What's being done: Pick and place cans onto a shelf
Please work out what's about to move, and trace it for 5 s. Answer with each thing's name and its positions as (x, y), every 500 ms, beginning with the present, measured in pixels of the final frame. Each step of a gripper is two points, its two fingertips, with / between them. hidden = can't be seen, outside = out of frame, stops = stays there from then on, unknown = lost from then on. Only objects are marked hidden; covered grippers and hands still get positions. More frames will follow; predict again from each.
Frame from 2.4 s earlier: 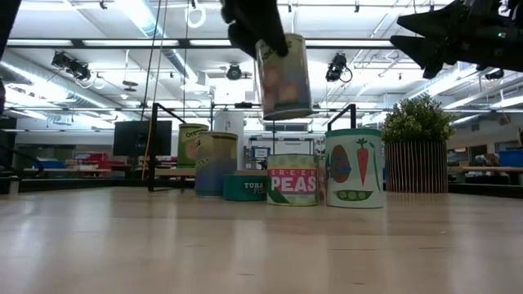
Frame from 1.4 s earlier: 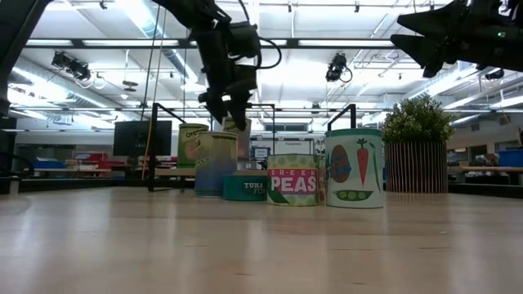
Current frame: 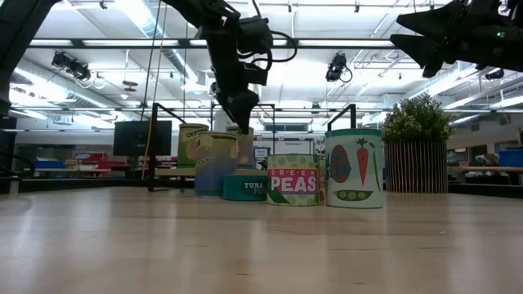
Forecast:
yellow peach can: (239, 148) (237, 148) (234, 148) (231, 149) (231, 149) (226, 149) stops
robot's left gripper: (236, 121)/(247, 132) (246, 115)/(258, 127) (244, 116)/(256, 129) (238, 115)/(250, 129) (255, 114)/(259, 130) (238, 120)/(245, 138) (238, 122)/(247, 138) (253, 106)/(258, 119) (213, 107)/(202, 106) (212, 106)/(194, 110) (214, 137)/(184, 143)

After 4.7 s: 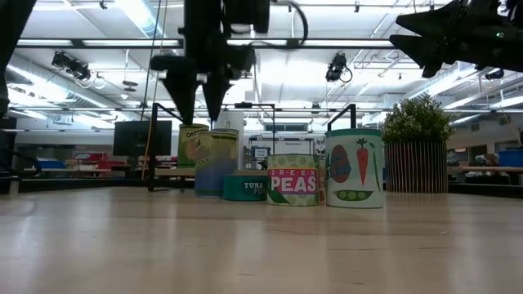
yellow and blue can: (217, 165) (219, 165) (220, 165) (219, 165) (220, 164) (231, 147) (232, 140) (227, 143) stops
robot's left gripper: (214, 121)/(189, 126) (220, 142)/(189, 149) (230, 145)/(196, 151) (228, 158)/(199, 163) (226, 162)/(202, 169) (224, 155)/(207, 160) (231, 134)/(238, 137) (219, 141)/(227, 144) stops

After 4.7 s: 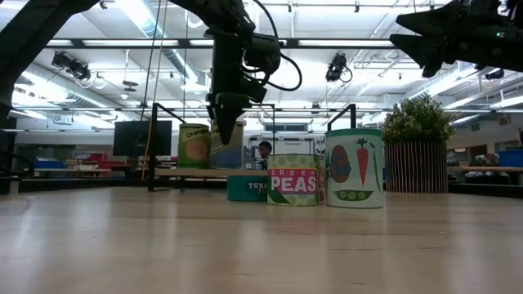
yellow and blue can: (226, 145) (225, 145) (225, 145) (225, 145) (225, 145) (224, 145) (222, 145) (221, 145) (221, 145) (221, 143) (223, 135)
robot's left gripper: (219, 138)/(226, 144) (217, 141)/(224, 144) (217, 141)/(223, 143) (221, 130)/(229, 132) (222, 129)/(227, 131) (213, 130)/(228, 131) (211, 130)/(229, 131) (212, 130)/(228, 131) (213, 130)/(228, 131) (214, 130)/(228, 131) (215, 120)/(228, 120)
robot's right gripper: (395, 20)/(389, 37) (395, 20)/(389, 37) (395, 20)/(389, 37) (395, 20)/(389, 37) (395, 20)/(389, 37) (395, 20)/(389, 37) (381, 40)/(377, 54) (332, 60)/(328, 70) (319, 50)/(314, 61) (324, 37)/(320, 49) (324, 35)/(320, 49)

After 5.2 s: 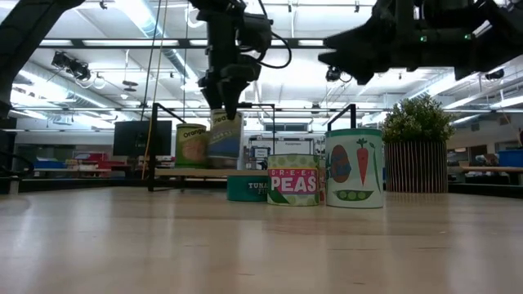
yellow and blue can: (226, 135) (228, 135) (231, 141) (232, 145) (233, 145) (233, 145) (234, 145) (234, 145) (235, 145) stops
robot's left gripper: (219, 120)/(232, 120) (222, 119)/(235, 120) (217, 129)/(229, 131) (225, 129)/(234, 130) (223, 129)/(234, 130) (224, 129)/(236, 130) (223, 129)/(237, 130) (222, 129)/(239, 129) (217, 130)/(240, 130) (222, 131)/(243, 129) (222, 130)/(242, 129)
robot's right gripper: (322, 44)/(317, 58) (285, 69)/(285, 80) (281, 76)/(281, 85) stops

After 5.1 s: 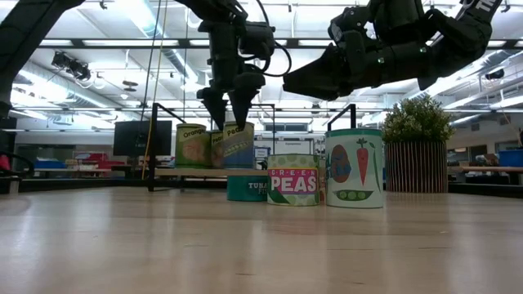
robot's left gripper: (223, 131)/(242, 129) (224, 130)/(243, 129) (228, 119)/(246, 118) (244, 109)/(255, 107) (237, 109)/(245, 107) (243, 105)/(247, 107) (252, 111)/(261, 115) (256, 120)/(258, 134) (242, 122)/(242, 137) (259, 116)/(256, 133) (267, 125)/(269, 147)
robot's right gripper: (283, 78)/(283, 86) (283, 78)/(283, 86) (283, 78)/(283, 86) (283, 78)/(283, 85) (283, 77)/(283, 85) (284, 78)/(283, 88) (315, 78)/(314, 84) (341, 79)/(336, 86) stops

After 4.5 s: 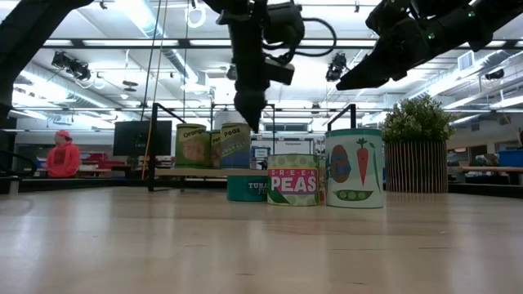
yellow and blue can: (235, 145) (233, 146) (230, 146) (227, 146) stops
robot's left gripper: (259, 116)/(256, 133) (267, 125)/(269, 147) (252, 129)/(251, 151) (243, 127)/(242, 150) (248, 122)/(251, 142) (229, 100)/(230, 114) (199, 99)/(197, 114) (201, 103)/(203, 114) (194, 92)/(194, 97) (173, 77)/(173, 71) (169, 82)/(170, 70)
robot's right gripper: (340, 80)/(336, 86) (339, 77)/(335, 83) (339, 75)/(334, 82) (339, 74)/(334, 81) (338, 75)/(334, 82) (328, 78)/(321, 88) (310, 76)/(305, 85) (276, 62)/(275, 74) (258, 102)/(265, 109) (259, 94)/(259, 101) (273, 134)/(259, 130)

